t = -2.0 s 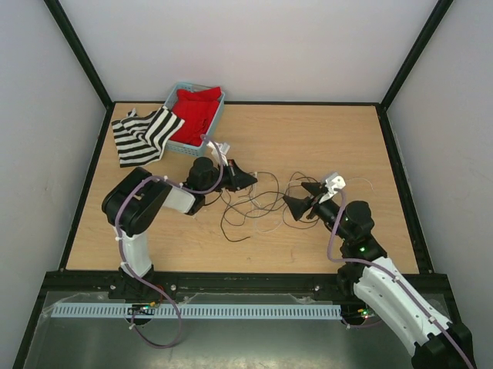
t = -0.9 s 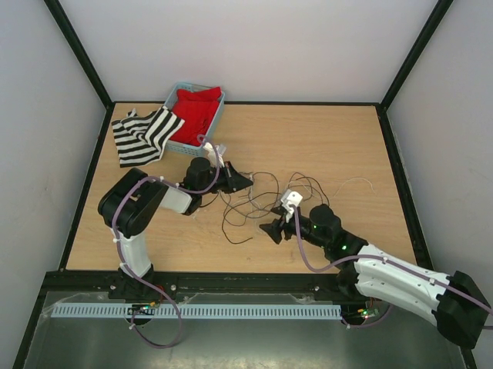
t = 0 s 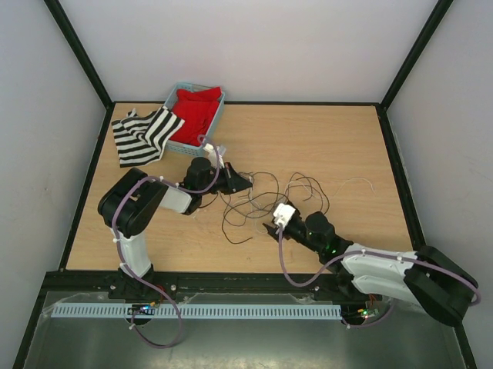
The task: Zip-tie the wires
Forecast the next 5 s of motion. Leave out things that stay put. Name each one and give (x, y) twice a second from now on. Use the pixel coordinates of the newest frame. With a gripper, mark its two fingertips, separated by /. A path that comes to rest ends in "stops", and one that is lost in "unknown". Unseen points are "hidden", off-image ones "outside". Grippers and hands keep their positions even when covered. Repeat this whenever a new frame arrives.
robot's right gripper: (263, 223)/(273, 207) (262, 216)/(267, 199) (262, 226)/(263, 210) (257, 224)/(257, 208) (253, 222)/(252, 206) (253, 222)/(252, 206) (257, 218)/(255, 202) (256, 219)/(253, 204) (254, 217)/(252, 203) (251, 214)/(248, 200) (247, 220)/(246, 205)

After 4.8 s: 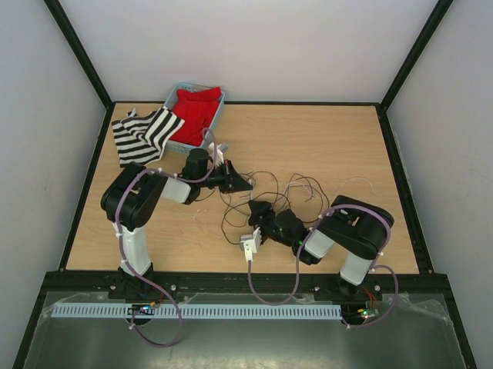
robot's right gripper: (250, 217)/(248, 202) (245, 221)/(244, 208) (243, 226)/(242, 213) (243, 228)/(240, 217) (241, 229)/(238, 219) (238, 232)/(234, 224) (237, 233)/(234, 229) (236, 234)/(235, 234) (232, 234)/(232, 234) (239, 235)/(239, 235) (244, 232)/(244, 232)

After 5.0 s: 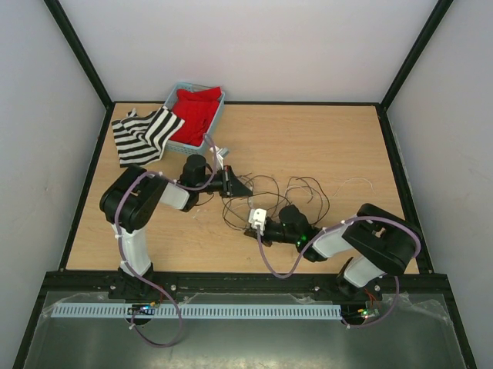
white zip tie: (251, 213) (252, 217) (253, 220) (253, 223) (253, 225) (254, 226) (254, 226) (255, 227) (257, 228) (259, 224) (262, 221)
robot's left gripper: (252, 193)/(252, 193) (255, 195)/(255, 195) (252, 202)/(252, 202) (251, 205)/(251, 206) (252, 208)/(252, 208) (251, 208)/(252, 209) (251, 209)/(251, 210) (252, 211)/(252, 212) (252, 211)/(252, 211) (246, 202)/(247, 204) (246, 193)/(247, 195)
robot's right gripper: (244, 232)/(244, 232) (249, 232)/(249, 232) (252, 232)/(252, 232) (254, 232)/(254, 232) (253, 232)/(253, 232) (254, 234)/(254, 234) (255, 236)/(255, 236) (255, 235)/(255, 235) (255, 235)/(255, 235) (260, 237)/(260, 237) (261, 245)/(266, 238)

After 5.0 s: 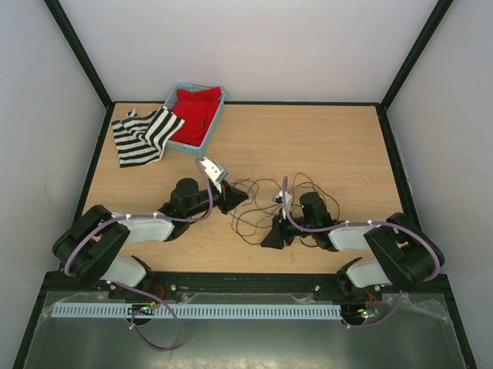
robot's left gripper: (246, 193)/(248, 195) (240, 192)/(243, 195) (235, 191)/(242, 196) (232, 190)/(242, 196) (232, 190)/(243, 196) (232, 190)/(243, 196) (232, 190)/(243, 197) (231, 190)/(242, 197) (230, 189)/(241, 195) (230, 187)/(241, 193) (236, 195)/(243, 195)
robot's right gripper: (261, 244)/(265, 238) (266, 228)/(274, 220) (273, 204)/(279, 202) (280, 228)/(286, 226) (276, 252)/(282, 248) (273, 257)/(280, 253) (267, 258)/(276, 253) (269, 260)/(277, 255) (275, 253)/(275, 253) (285, 233)/(285, 233) (278, 228)/(284, 226)

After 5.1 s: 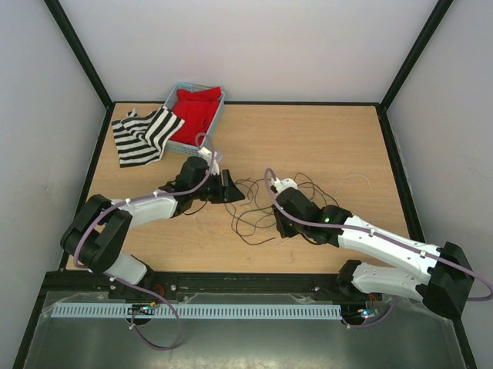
robot's left gripper: (236, 197)/(244, 197) (237, 201)/(248, 202) (242, 204)/(251, 206) (243, 207)/(251, 209) (244, 206)/(254, 208) (247, 208)/(254, 210) (249, 208)/(250, 208) (245, 203)/(245, 203) (242, 203)/(248, 204) (242, 206)/(248, 207) (246, 206)/(251, 208)

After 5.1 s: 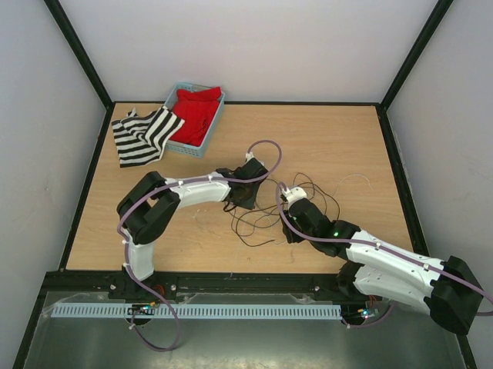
white zip tie: (261, 218) (252, 217) (240, 210) (236, 189) (242, 177) (253, 181) (269, 177) (273, 183) (271, 186) (249, 164) (225, 157)
robot's left gripper: (247, 206)/(251, 208) (247, 206)/(248, 206) (234, 176)/(235, 176) (229, 151)/(230, 151) (241, 138)/(241, 138) (246, 142)/(246, 142) (231, 138)/(248, 142) (258, 144)/(262, 156) (270, 154)/(270, 157) (247, 134)/(247, 134) (209, 121)/(209, 122)
robot's right gripper: (284, 230)/(293, 225) (284, 230)/(293, 225) (276, 225)/(285, 220) (254, 195)/(274, 183) (237, 170)/(257, 154) (241, 166)/(242, 165) (260, 163)/(260, 163) (259, 172)/(259, 172) (255, 175)/(255, 175) (261, 187)/(271, 176) (253, 243)/(265, 230)

